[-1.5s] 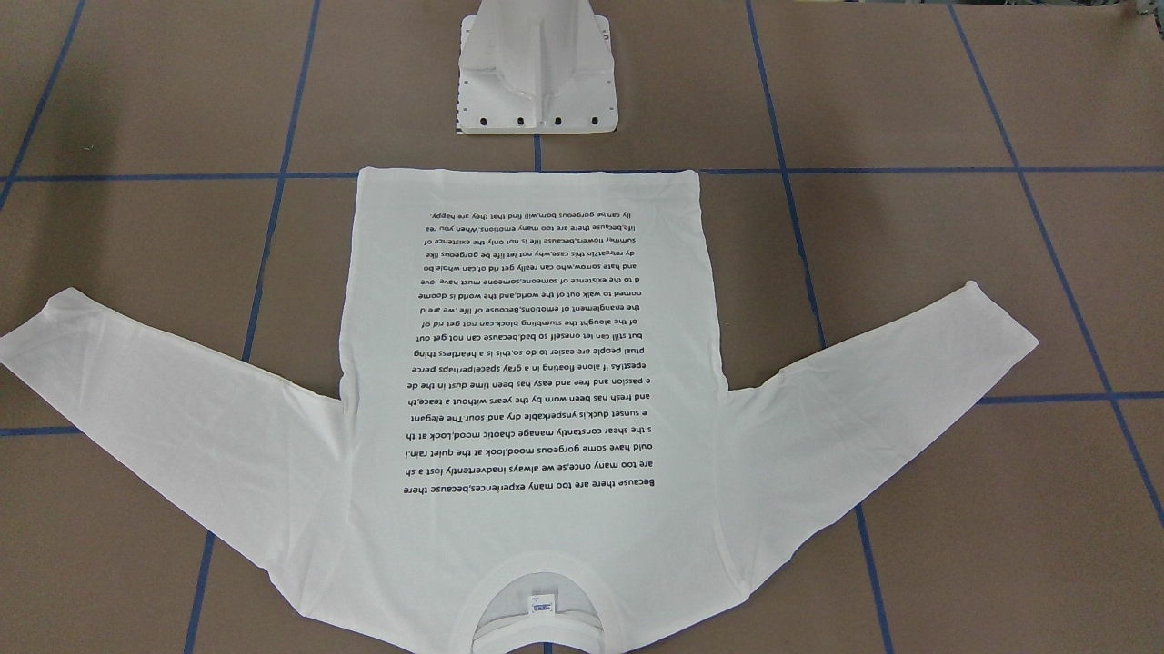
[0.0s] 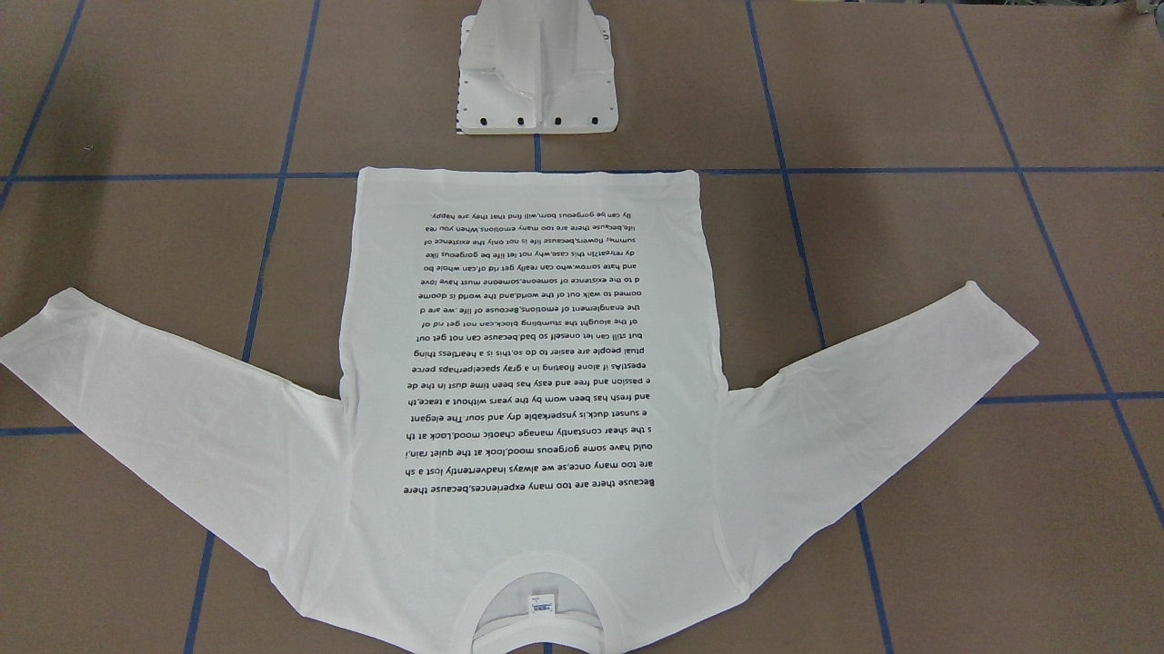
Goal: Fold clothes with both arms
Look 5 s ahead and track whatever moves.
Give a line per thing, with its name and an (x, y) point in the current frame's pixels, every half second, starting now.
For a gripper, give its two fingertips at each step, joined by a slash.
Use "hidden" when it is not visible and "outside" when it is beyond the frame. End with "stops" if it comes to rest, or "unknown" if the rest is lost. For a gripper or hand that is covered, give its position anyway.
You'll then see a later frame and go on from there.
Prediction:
white long-sleeve printed shirt: (527, 420) (527, 420) (527, 420) (527, 420) (527, 420) (527, 420) (527, 420) (527, 420) (538, 420) (556, 420) (573, 420)
robot's left gripper: outside outside/(1138, 210) outside/(1105, 204) stops
robot's right gripper: outside outside outside (6, 333)/outside (25, 353)/outside (21, 351)/outside (8, 344)/outside (6, 349)/(6, 349) (55, 351)/(55, 351) (314, 401)/(313, 401) (592, 390)/(592, 390)

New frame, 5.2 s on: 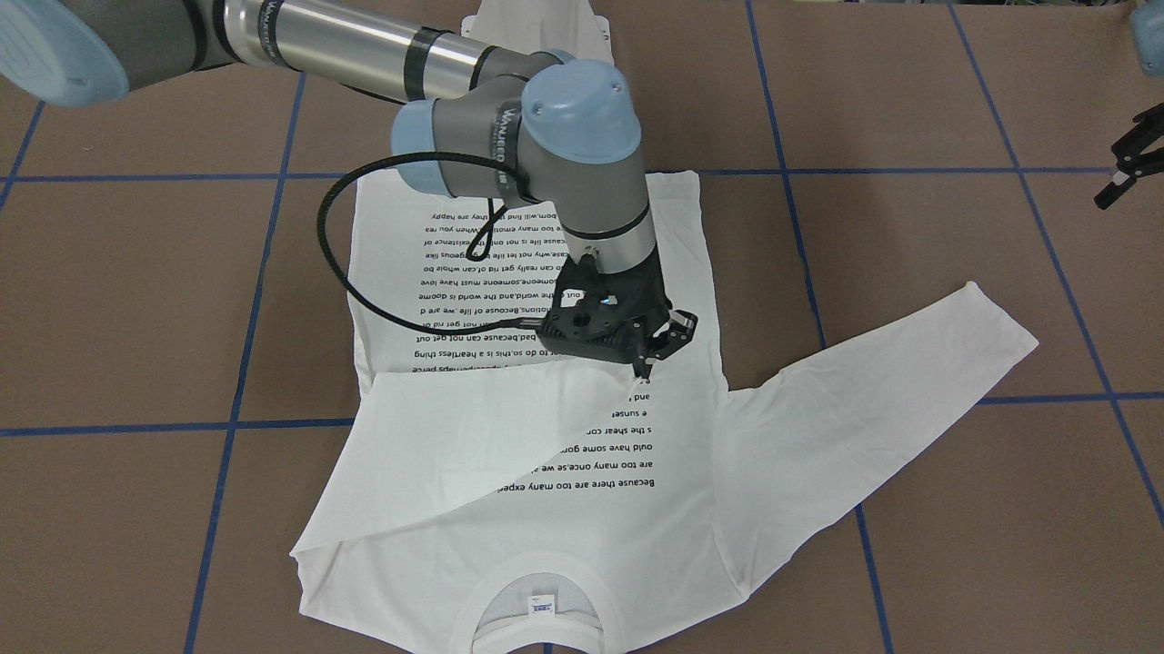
robot's left gripper: outside/(1100, 207) outside/(1099, 217) outside/(1107, 259) outside/(1120, 309) (1135, 344)/(1081, 338) (1088, 344)/(1040, 340) (1062, 343)/(1019, 339) (1048, 341)/(1008, 338) (1038, 340)/(1002, 337) (1015, 342)/(1014, 342) (982, 356)/(981, 356)
robot's right gripper: (656, 373)/(655, 373) (702, 363)/(702, 363) (725, 345)/(718, 345) (780, 321)/(717, 322) (787, 296)/(707, 302) (692, 289)/(618, 298) (669, 291)/(596, 301) (654, 297)/(583, 307) (649, 297)/(578, 306) (644, 298)/(573, 307) (595, 305)/(525, 314)

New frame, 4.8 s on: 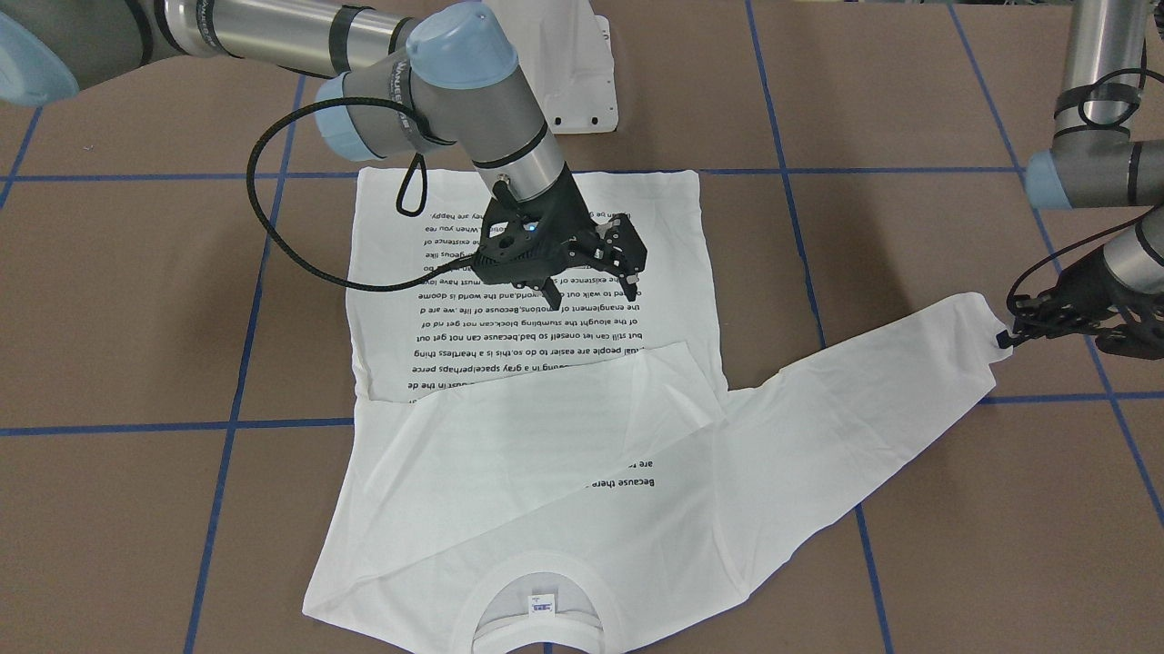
white long-sleeve printed shirt: (578, 420) (567, 420) (555, 421) (545, 420) (539, 419) stops
robot's left gripper: (1003, 345)/(1001, 345) (918, 376)/(917, 376) (729, 387)/(728, 387) (518, 356)/(516, 356) (415, 329)/(414, 329) (397, 332)/(395, 332) (376, 335)/(374, 335) (374, 333)/(361, 336) (399, 315)/(337, 327) (498, 277)/(433, 270) (623, 273)/(561, 247)
robot's right gripper: (636, 300)/(565, 309) (489, 308)/(420, 321) (333, 320)/(263, 336) (296, 297)/(227, 314) (267, 287)/(198, 303) (263, 287)/(194, 302) (266, 284)/(197, 300) (265, 278)/(196, 293) (250, 279)/(182, 291) (199, 290)/(138, 284) (218, 256)/(172, 238)

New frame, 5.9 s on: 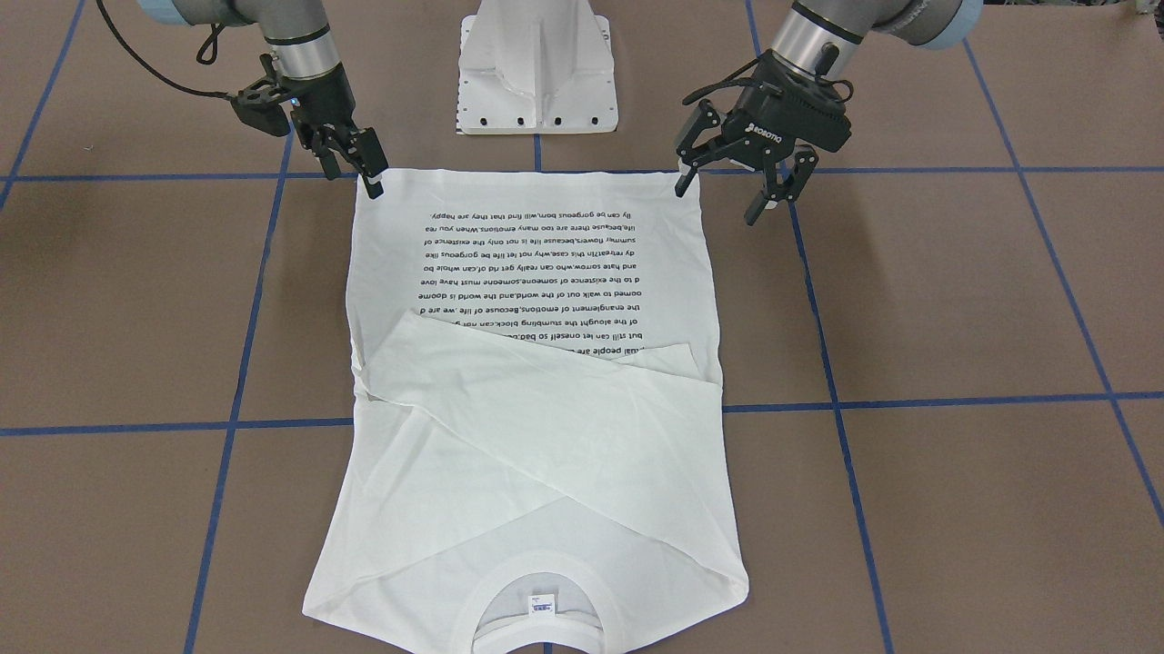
robot's left gripper: (743, 224)/(679, 197) (727, 192)/(670, 162) (725, 187)/(667, 156) (728, 191)/(669, 160) (727, 192)/(669, 162) (716, 186)/(662, 166) (705, 204)/(659, 200) (712, 198)/(669, 201) (708, 181)/(667, 189) (699, 174)/(665, 181) (701, 174)/(669, 180)
robot's right gripper: (373, 203)/(333, 186) (399, 181)/(364, 163) (389, 184)/(360, 167) (381, 183)/(363, 172) (371, 178)/(371, 178) (370, 165)/(370, 165) (373, 156)/(373, 156) stops

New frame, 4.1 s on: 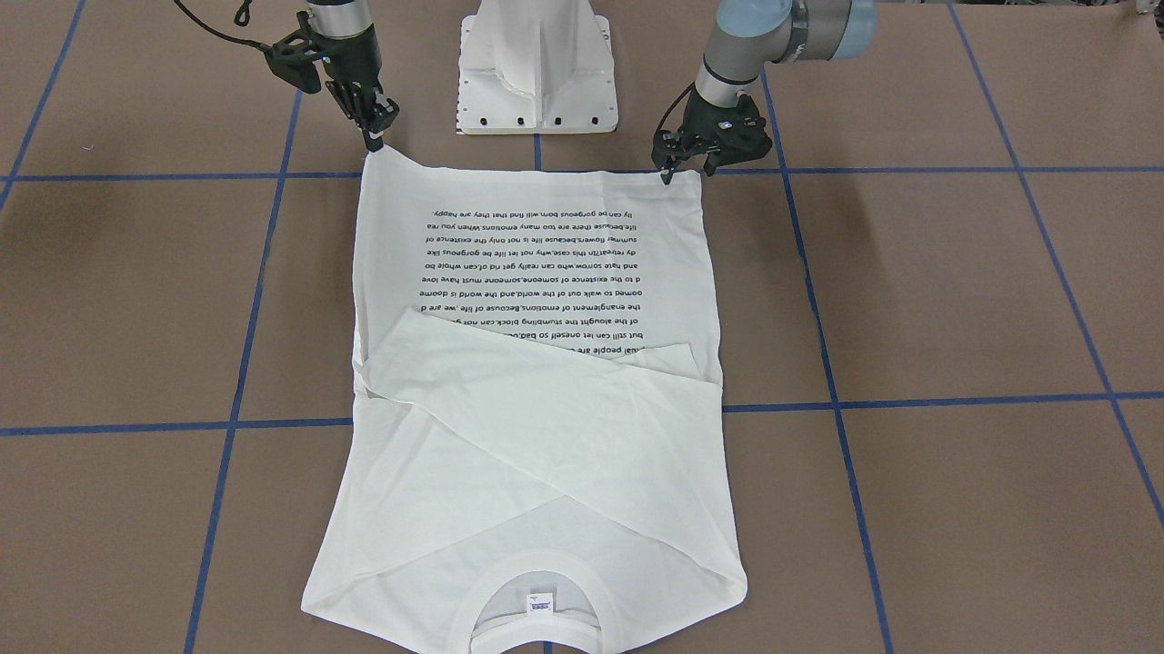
white long-sleeve printed shirt: (533, 412) (533, 412) (533, 412) (533, 412) (533, 412) (533, 412) (533, 412) (533, 412) (531, 395) (528, 375) (526, 359)
robot's left gripper: (704, 178)/(665, 185) (699, 175)/(666, 181) (702, 173)/(670, 179) (703, 172)/(673, 178) (703, 176)/(676, 182) (703, 179)/(678, 184) (689, 181)/(686, 182) (682, 175)/(680, 176) (666, 136)/(664, 136) (651, 108)/(649, 108) (646, 102)/(644, 102)
robot's right gripper: (376, 154)/(376, 153) (375, 154)/(375, 154) (375, 155)/(375, 154) (375, 155)/(375, 155) (375, 155)/(375, 155) (375, 155)/(374, 155) (375, 155)/(375, 154) (375, 155)/(375, 154) (382, 136)/(382, 136) (382, 104)/(382, 104) (376, 104)/(376, 103)

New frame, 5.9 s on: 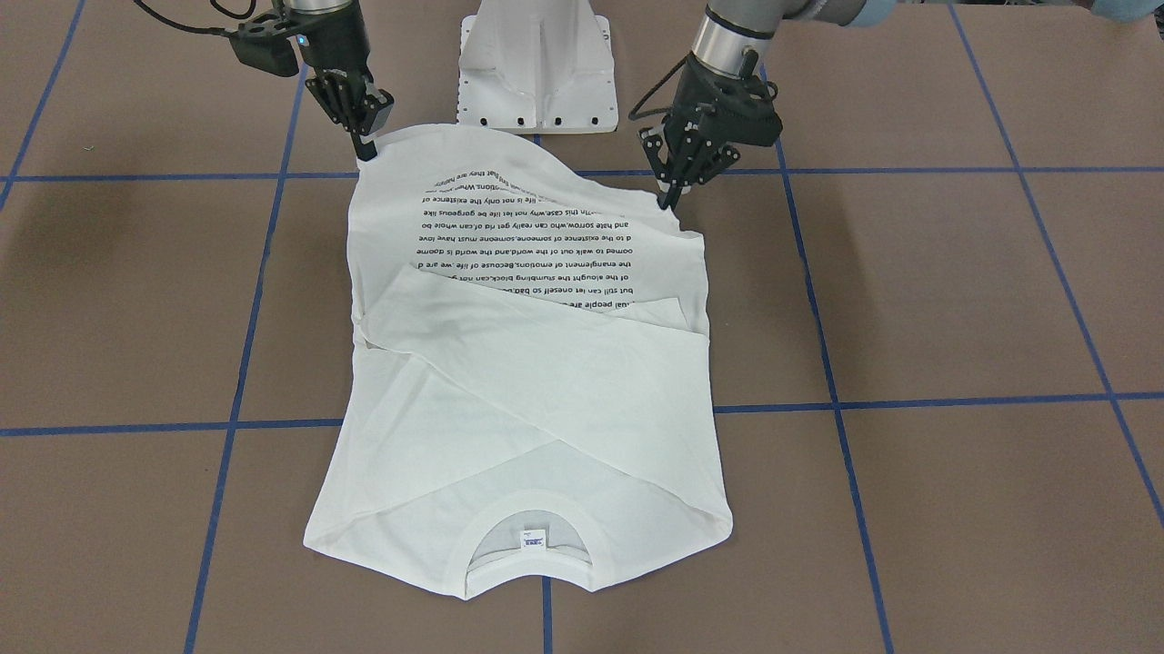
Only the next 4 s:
white long-sleeve printed shirt: (524, 371) (525, 403) (526, 433) (525, 439) (524, 445) stops
robot's left gripper: (678, 251)/(676, 251) (713, 345)/(711, 345) (719, 420)/(716, 420) (730, 479)/(727, 479) (739, 494)/(737, 494) (735, 501)/(733, 501) (739, 504)/(737, 505) (754, 512)/(744, 513) (755, 508)/(741, 508)
robot's right gripper: (359, 183)/(359, 183) (324, 295)/(324, 295) (317, 407)/(317, 407) (306, 480)/(306, 480) (287, 510)/(287, 509) (286, 511)/(286, 510) (294, 516)/(282, 504) (299, 525)/(270, 496) (331, 438)/(302, 412)

